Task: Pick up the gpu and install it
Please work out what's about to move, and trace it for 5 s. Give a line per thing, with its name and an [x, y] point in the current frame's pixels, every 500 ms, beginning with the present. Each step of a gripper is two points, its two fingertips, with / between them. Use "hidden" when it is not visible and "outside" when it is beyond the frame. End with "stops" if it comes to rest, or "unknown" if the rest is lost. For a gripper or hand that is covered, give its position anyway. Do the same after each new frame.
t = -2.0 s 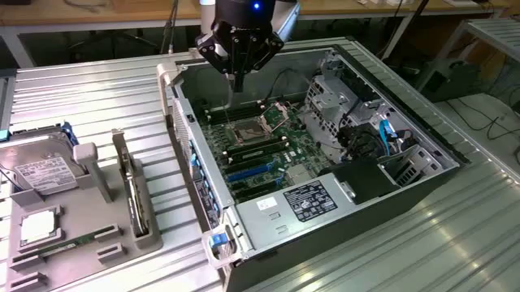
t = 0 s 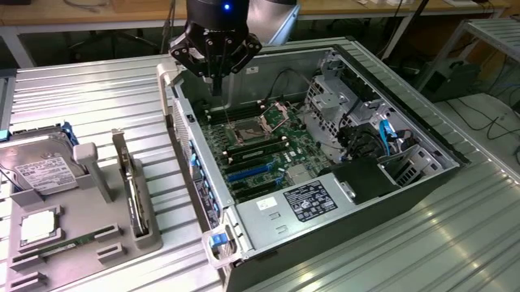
gripper: [216, 91]/[216, 91] [211, 92]/[211, 92] [208, 93]/[207, 93] [204, 94]/[203, 94] [200, 94]/[199, 94] [191, 96]/[191, 96] [185, 97]/[184, 97] [179, 98]/[178, 99] [171, 100]/[171, 100] [165, 101]/[165, 101] [159, 102]/[158, 102]

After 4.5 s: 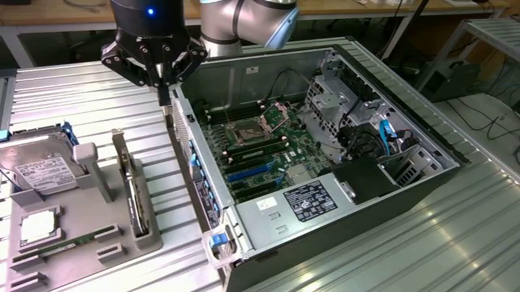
gripper: [165, 101]/[165, 101] [159, 102]/[158, 102] [145, 105]/[145, 105] [138, 106]/[138, 106] [131, 108]/[131, 108] [125, 109]/[124, 109] [117, 111]/[116, 111] [110, 112]/[110, 112] [104, 113]/[104, 113] stops

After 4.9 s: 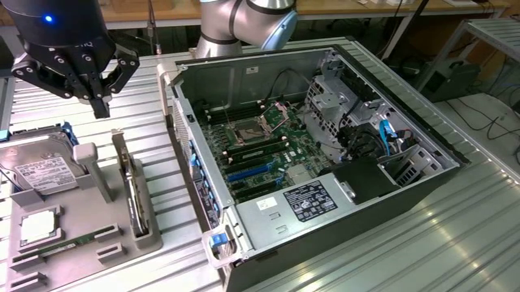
gripper: [104, 113]/[103, 113] [104, 113]/[103, 114] [114, 112]/[93, 115] [123, 109]/[83, 115] [123, 110]/[82, 117] [122, 110]/[82, 119] [125, 121]/[84, 131] [126, 128]/[86, 137] [128, 133]/[87, 143] [130, 137]/[90, 146] [131, 141]/[92, 150]

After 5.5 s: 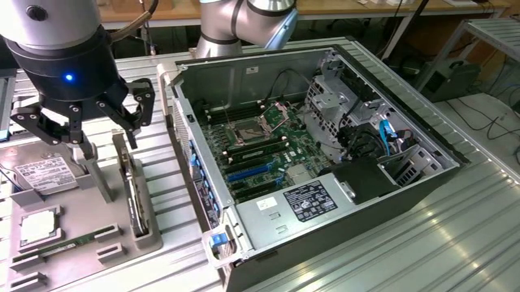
gripper: [132, 145]/[93, 154] [133, 148]/[94, 158] [134, 152]/[95, 161] [135, 155]/[96, 165] [137, 158]/[98, 168] [138, 162]/[100, 172] [139, 166]/[102, 176] [140, 170]/[104, 180] [141, 172]/[105, 182] [142, 175]/[107, 185] [144, 177]/[109, 187]

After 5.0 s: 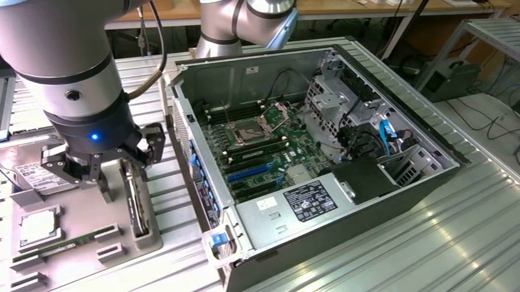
gripper: [144, 177]/[109, 187] [145, 179]/[110, 188] [147, 180]/[112, 190] [147, 182]/[113, 192] [148, 185]/[115, 195] [149, 188]/[117, 198] [150, 191]/[118, 201] [152, 195]/[120, 205] stops

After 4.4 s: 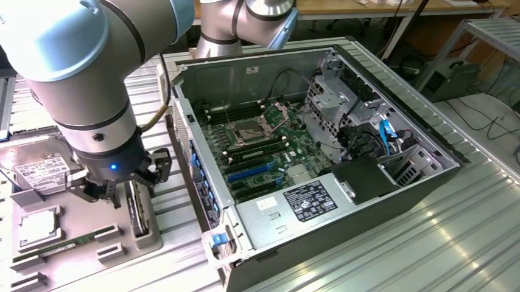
gripper: [152, 194]/[121, 203] [151, 194]/[121, 203] [146, 196]/[127, 202] [142, 198]/[131, 201] [142, 198]/[131, 201] [142, 197]/[131, 201] [142, 195]/[130, 199] stops

